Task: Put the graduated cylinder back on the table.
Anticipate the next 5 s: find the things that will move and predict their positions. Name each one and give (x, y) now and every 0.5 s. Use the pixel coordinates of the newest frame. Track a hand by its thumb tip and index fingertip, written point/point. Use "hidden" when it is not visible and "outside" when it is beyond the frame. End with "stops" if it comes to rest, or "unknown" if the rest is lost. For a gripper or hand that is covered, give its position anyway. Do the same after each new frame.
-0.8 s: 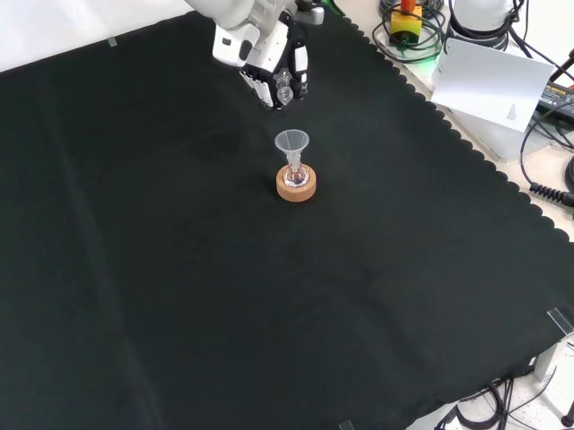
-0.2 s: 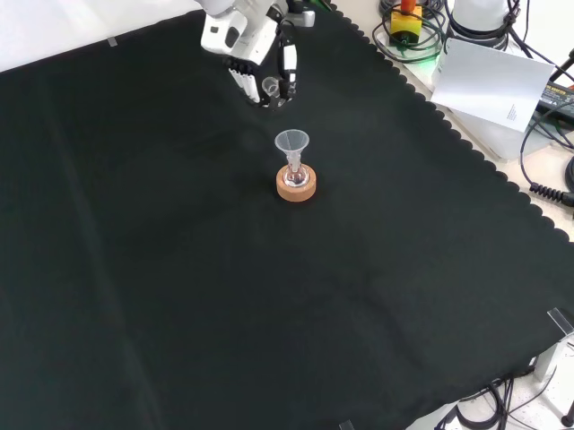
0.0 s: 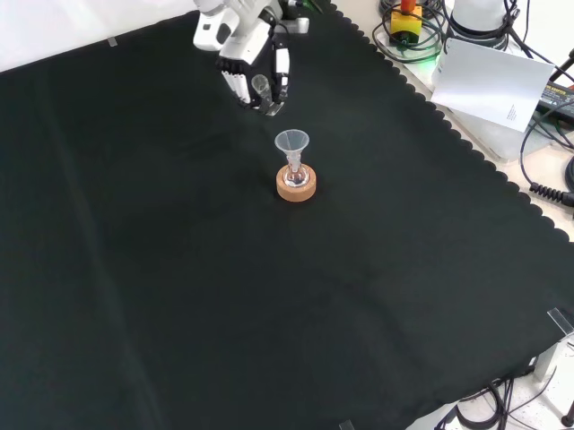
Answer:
clear graduated cylinder: (265, 96) (235, 111) (223, 120) (212, 129) (202, 136) (199, 136) stops
five-fingered robot hand: (278, 98)/(254, 105) (248, 115)/(223, 119) (236, 126)/(212, 129) (223, 138)/(202, 140) (212, 147)/(192, 148) (210, 147)/(188, 150) (209, 146)/(184, 152) (208, 144)/(179, 152) (210, 138)/(169, 147) (216, 116)/(161, 121) (222, 85)/(158, 83)

